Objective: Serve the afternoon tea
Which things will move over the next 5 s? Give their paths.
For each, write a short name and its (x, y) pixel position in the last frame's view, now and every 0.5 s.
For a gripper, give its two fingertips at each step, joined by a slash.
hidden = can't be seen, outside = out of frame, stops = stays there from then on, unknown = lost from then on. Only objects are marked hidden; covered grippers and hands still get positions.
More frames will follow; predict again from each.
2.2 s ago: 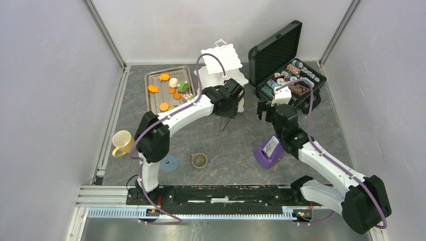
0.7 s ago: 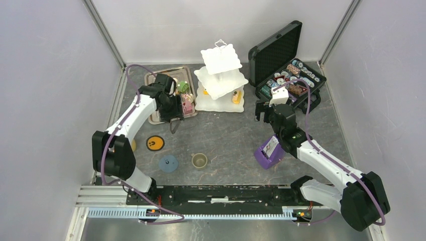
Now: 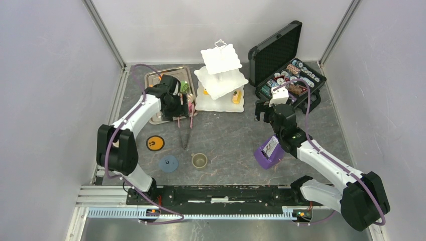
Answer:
pink-tipped tongs: (186, 127) (188, 125) (189, 124) (189, 121) (188, 118) (195, 115) (201, 115) (204, 116) (206, 118) stops
pink cake slice: (188, 107) hidden hidden hidden hidden (203, 101) (204, 101) (207, 102) (208, 102) hidden hidden
robot's left gripper: (174, 120)/(189, 118) (178, 137)/(194, 136) (184, 130)/(193, 129) (184, 124)/(192, 123) (181, 122)/(189, 120) (193, 118)/(200, 117) (199, 118)/(206, 118) (197, 117)/(207, 116) (194, 117)/(210, 117) (201, 121)/(215, 124) (202, 119)/(212, 121)

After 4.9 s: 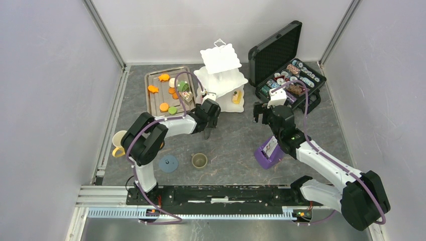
pink-tipped tongs: (208, 119) (205, 118) (200, 118) (196, 115) (192, 111) (188, 106) (187, 104) (187, 104) (189, 104) (203, 110) (217, 115)
fruit-topped cake slice: (188, 97) hidden hidden hidden hidden (188, 97) (188, 97) (187, 97) (190, 97) (206, 100) (222, 103)
robot's left gripper: (202, 119)/(213, 121) (201, 117)/(211, 119) (197, 114)/(208, 115) (179, 117)/(189, 117) (178, 113)/(188, 109) (183, 113)/(192, 108) (184, 111)/(193, 106) (185, 110)/(192, 106) (182, 108)/(188, 105) (182, 117)/(189, 115) (209, 130)/(217, 131)

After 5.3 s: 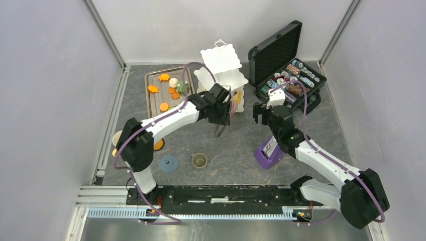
pink-tipped tongs: (226, 118) (223, 115) (222, 114) (221, 114) (211, 117) (195, 114) (187, 105) (179, 95) (179, 95) (179, 95) (168, 86)
robot's left gripper: (221, 122)/(228, 123) (220, 118)/(227, 119) (217, 118)/(226, 120) (215, 117)/(226, 119) (208, 122)/(218, 125) (174, 113)/(185, 112) (167, 90)/(178, 87) (170, 94)/(180, 92) (175, 99)/(184, 98) (176, 99)/(182, 99) (165, 92)/(172, 91)

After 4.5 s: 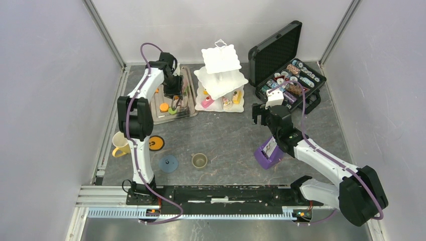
pink-tipped tongs: (179, 95) (168, 85) (188, 86) (202, 86) (201, 84) (173, 81) (167, 86) (171, 96) stops
green roll cake: (183, 89) hidden hidden hidden (213, 75) stops
robot's left gripper: (175, 99)/(182, 99) (166, 91)/(172, 90) (192, 85)/(197, 83) (204, 89)/(209, 86) (200, 89)/(208, 86) (170, 88)/(179, 84) (162, 95)/(172, 90) (161, 95)/(171, 91) (167, 105)/(180, 101) (168, 106)/(182, 104) (170, 103)/(178, 102)

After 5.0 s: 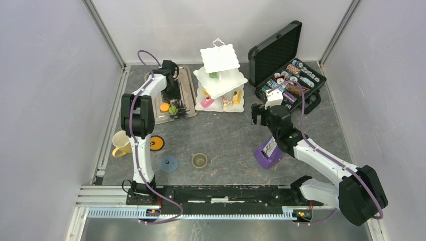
pink-tipped tongs: (174, 97) (171, 91) (168, 89) (178, 101) (199, 101) (212, 92) (215, 89) (216, 89) (212, 88) (185, 100) (167, 111)
round cream pastry: hidden hidden (170, 77) (186, 85) (211, 87) (224, 80) (227, 80) (228, 83) stops
robot's left gripper: (170, 103)/(178, 101) (168, 101)/(174, 100) (164, 94)/(170, 92) (170, 107)/(177, 107) (192, 111)/(198, 112) (208, 94)/(214, 95) (209, 94)/(215, 95) (209, 93)/(217, 94) (205, 93)/(213, 93) (191, 101)/(198, 101) (159, 117)/(167, 116)

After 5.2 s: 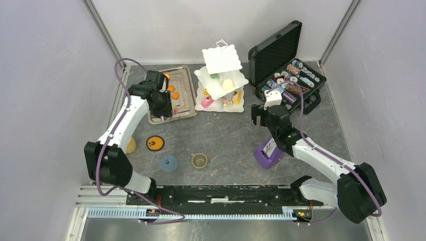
pink-tipped tongs: (167, 113) (170, 112) (171, 113) (171, 113) (172, 113) (170, 108) (182, 73) (197, 57) (204, 60) (183, 50) (161, 100)
green macaron: hidden hidden hidden hidden hidden hidden (201, 39) (206, 44) (215, 53) stops
robot's left gripper: (163, 117)/(171, 115) (165, 116)/(173, 115) (164, 117)/(172, 116) (165, 118)/(173, 117) (165, 119)/(174, 118) (164, 116)/(171, 115) (172, 71)/(179, 70) (198, 68)/(204, 68) (197, 66)/(206, 66) (181, 58)/(189, 57) (150, 106)/(158, 104)

